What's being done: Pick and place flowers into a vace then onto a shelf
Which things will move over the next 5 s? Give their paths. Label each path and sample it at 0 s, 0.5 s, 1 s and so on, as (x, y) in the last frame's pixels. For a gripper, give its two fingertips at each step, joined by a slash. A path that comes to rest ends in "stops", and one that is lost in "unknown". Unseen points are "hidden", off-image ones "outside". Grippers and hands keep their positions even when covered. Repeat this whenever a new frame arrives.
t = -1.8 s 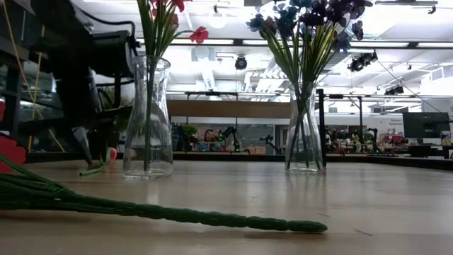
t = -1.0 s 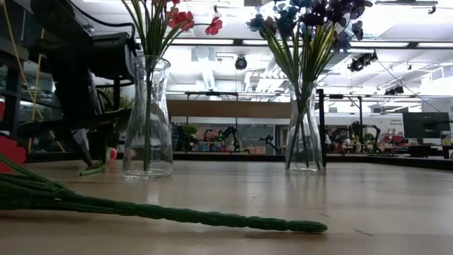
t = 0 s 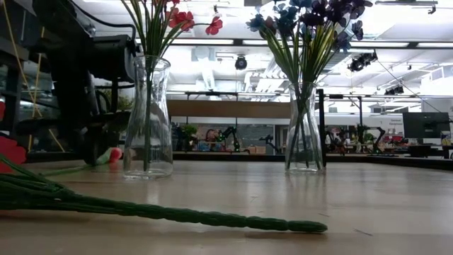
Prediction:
single pink rose with green stem: (93, 162) (87, 157) (92, 133) (102, 91) hidden hidden hidden hidden hidden hidden hidden
robot's left gripper: (96, 173)/(100, 173) (96, 161)/(98, 161) (105, 138)/(107, 137) (105, 98)/(107, 97) (109, 42)/(111, 41) outside outside outside outside outside outside

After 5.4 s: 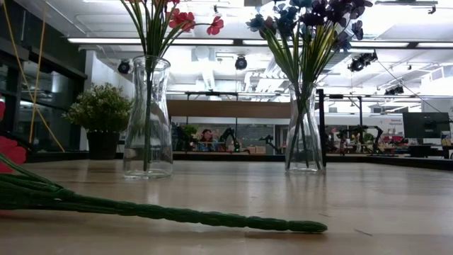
single pink rose with green stem: hidden hidden hidden hidden hidden hidden hidden (168, 8) (168, 13) (166, 20) (164, 25)

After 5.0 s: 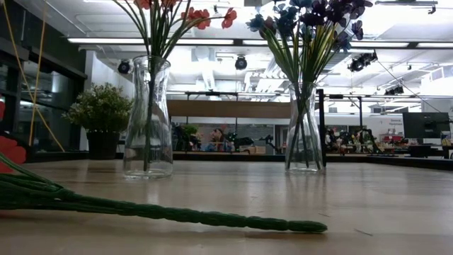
single pink rose with green stem: (164, 25) (163, 32) (163, 42) (162, 47) (161, 52) (160, 55) (156, 59) (155, 64) (152, 81) stops
robot's left gripper: outside outside (196, 4)/(203, 1) (192, 12)/(201, 8) (180, 15)/(189, 11) (178, 19)/(188, 15) (168, 14)/(178, 9) (160, 24)/(169, 20) (150, 26)/(159, 23) outside outside

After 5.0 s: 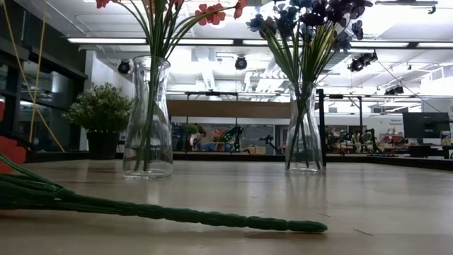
robot's left gripper: outside outside outside outside outside outside outside outside outside outside (8, 22)/outside

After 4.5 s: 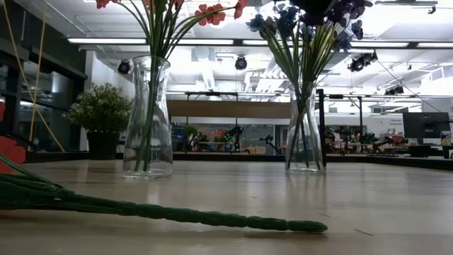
red flower bunch with thick green stem: (74, 196) (74, 196) (74, 196) (74, 196) (74, 196) (76, 201) (78, 204) stops
robot's left gripper: outside (8, 22)/outside (53, 45)/(29, 27) (51, 134)/(26, 128) (90, 147)/(72, 143) (82, 225)/(60, 234) (109, 190)/(93, 193) (122, 185)/(111, 190) (123, 185)/(112, 189) (136, 196)/(133, 200) (124, 217)/(93, 249)

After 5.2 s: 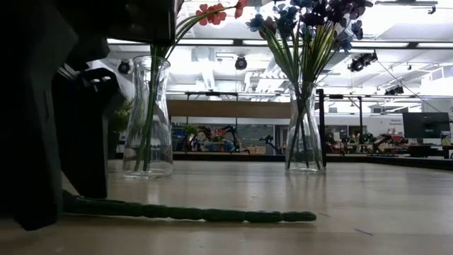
red flower bunch with thick green stem: (78, 204) (79, 199) (66, 170) hidden hidden hidden hidden hidden hidden (157, 11) (156, 25)
robot's left gripper: (127, 224)/outside (113, 252)/outside (110, 225)/(107, 229) (70, 93)/(63, 89) outside outside outside outside outside outside outside

